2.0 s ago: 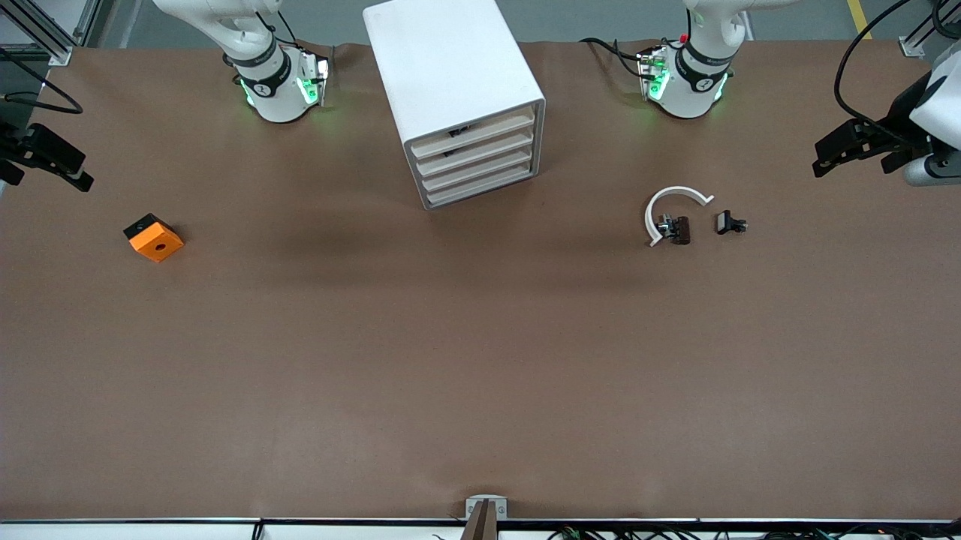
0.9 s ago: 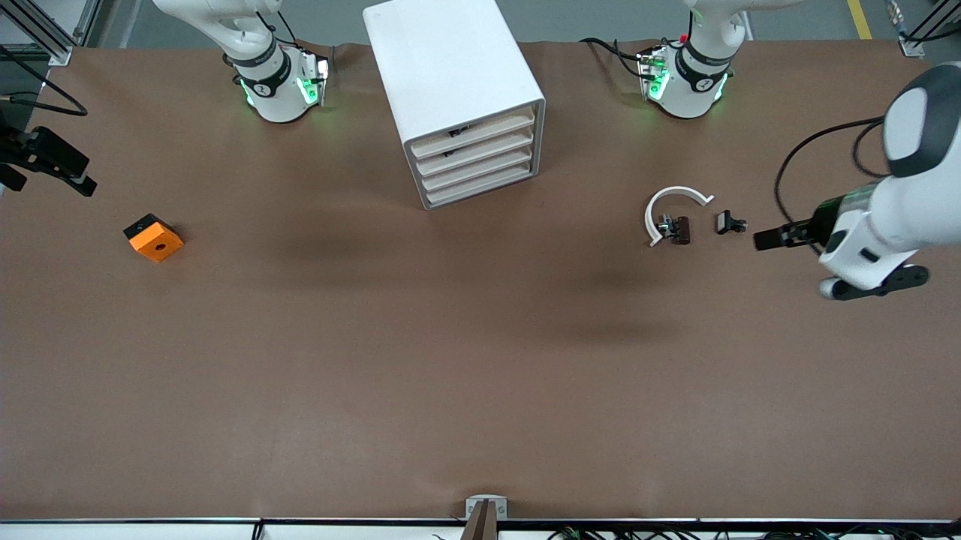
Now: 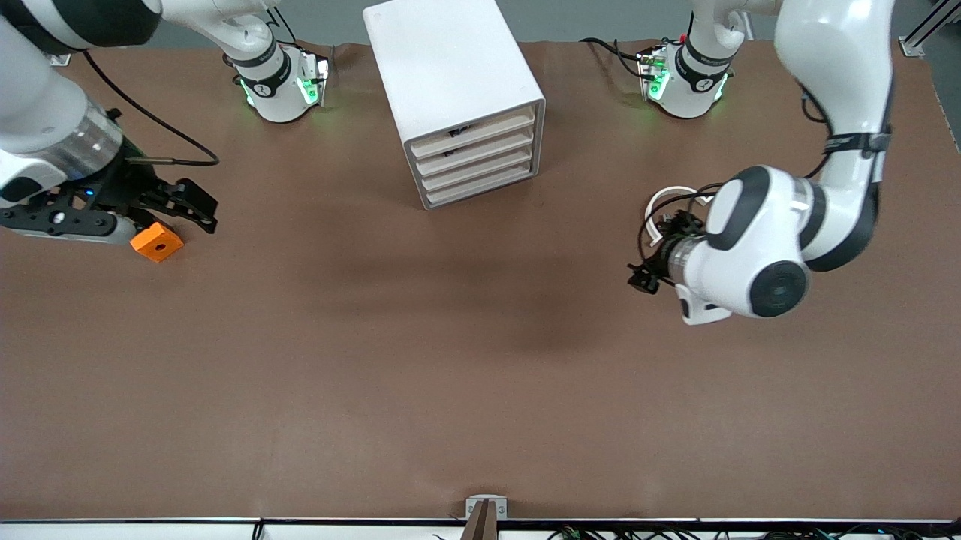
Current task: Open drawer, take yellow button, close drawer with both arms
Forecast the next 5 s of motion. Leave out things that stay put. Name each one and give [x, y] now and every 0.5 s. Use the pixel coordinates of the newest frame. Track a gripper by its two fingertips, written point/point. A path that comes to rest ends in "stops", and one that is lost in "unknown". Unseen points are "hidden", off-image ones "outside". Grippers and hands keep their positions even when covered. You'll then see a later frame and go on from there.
white drawer: [464, 94] [464, 94] [464, 94] [464, 94] [464, 94] [464, 94] [464, 94] [464, 94] [466, 100] [469, 110] [477, 137]
robot's left gripper: [630, 264]/[657, 225] [589, 258]/[598, 215] [565, 237]/[569, 198] [539, 223]/[539, 188] [516, 197]/[516, 166] [491, 167]/[490, 143] [487, 154]/[486, 136] [474, 139]/[474, 124] [475, 134]/[474, 130] [483, 151]/[483, 146] [492, 171]/[491, 166]
robot's right gripper: [154, 223]/[213, 228] [249, 195]/[300, 215] [311, 160]/[351, 192] [341, 147]/[376, 183] [357, 141]/[389, 179] [381, 135]/[413, 173] [396, 123]/[427, 162] [422, 101]/[452, 140] [428, 101]/[457, 140] [433, 113]/[461, 153] [436, 135]/[463, 174]

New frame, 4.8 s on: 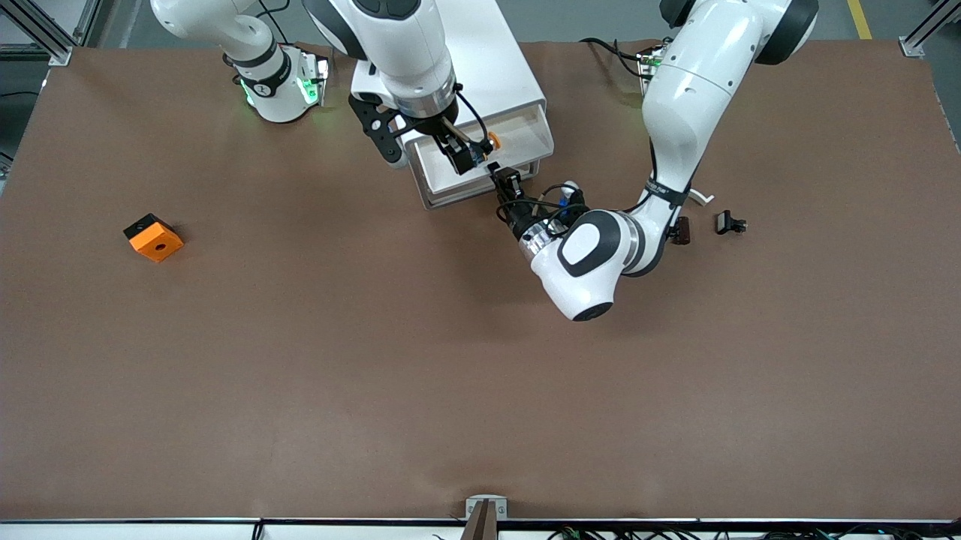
yellow button with black base: [485, 145] [486, 153] [486, 153] [486, 153] hidden hidden hidden [257, 213] [213, 238] [180, 275] [187, 278]
robot's left gripper: [491, 168]/[490, 164] [493, 176]/[493, 171] [500, 207]/[499, 183] [545, 260]/[543, 223] [598, 287]/[600, 242] [629, 302]/[632, 255] [658, 301]/[668, 250] [654, 299]/[669, 250] [657, 288]/[685, 244] [643, 281]/[684, 250] [599, 274]/[645, 256]
robot's right gripper: [433, 128]/[460, 167] [445, 140]/[472, 178] [456, 144]/[483, 180] [458, 146]/[486, 181] [463, 144]/[491, 177] [473, 158]/[485, 172] [449, 163]/[462, 179] [320, 189]/[340, 201] [199, 240]/[222, 244] [165, 284]/[185, 285] [175, 288]/[194, 289]

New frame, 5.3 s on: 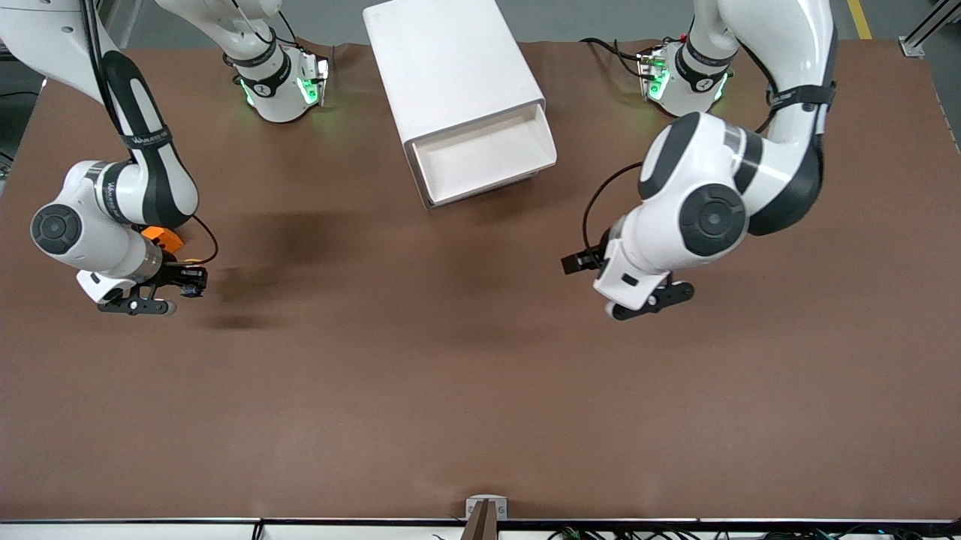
white drawer: [479, 143] [479, 143] [476, 135] [470, 117] [467, 105] [464, 96] stops
robot's left gripper: [574, 264]/[620, 250] [534, 220]/[578, 213] [503, 190]/[545, 187] [485, 170]/[526, 168] [469, 153]/[510, 152] [465, 154]/[506, 151] [495, 222]/[537, 212] [579, 282]/[621, 266] [685, 300]/[728, 274] [764, 286]/[811, 262] [794, 241]/[852, 227]
robot's right gripper: [183, 283]/[200, 284] [182, 279]/[198, 280] [197, 277]/[213, 279] [189, 278]/[217, 281] [157, 281]/[198, 285] [113, 253]/[164, 256] [52, 226]/[113, 230] [33, 219]/[96, 222] stops

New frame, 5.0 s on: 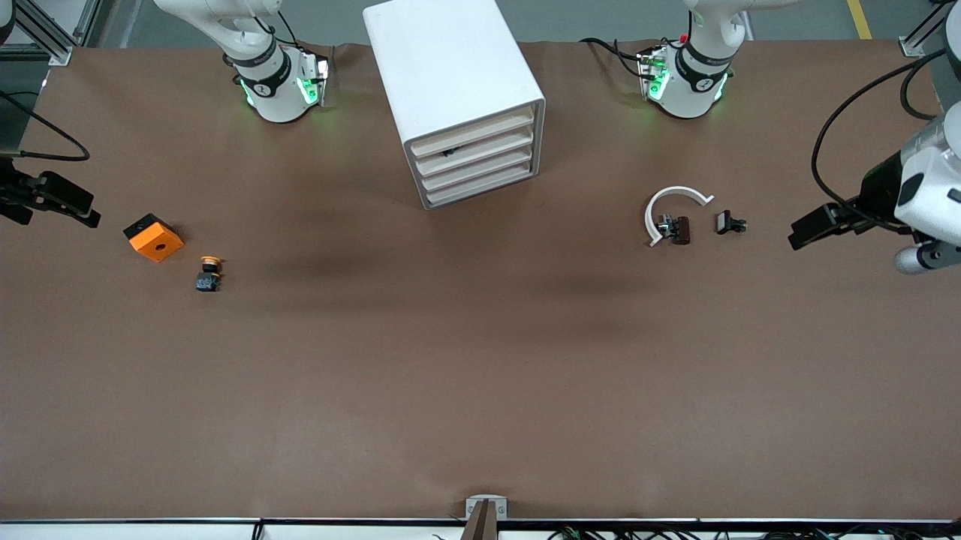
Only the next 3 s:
robot's left gripper: [794, 244]/[851, 229] [817, 180]/[880, 172] [807, 155]/[871, 150] stops

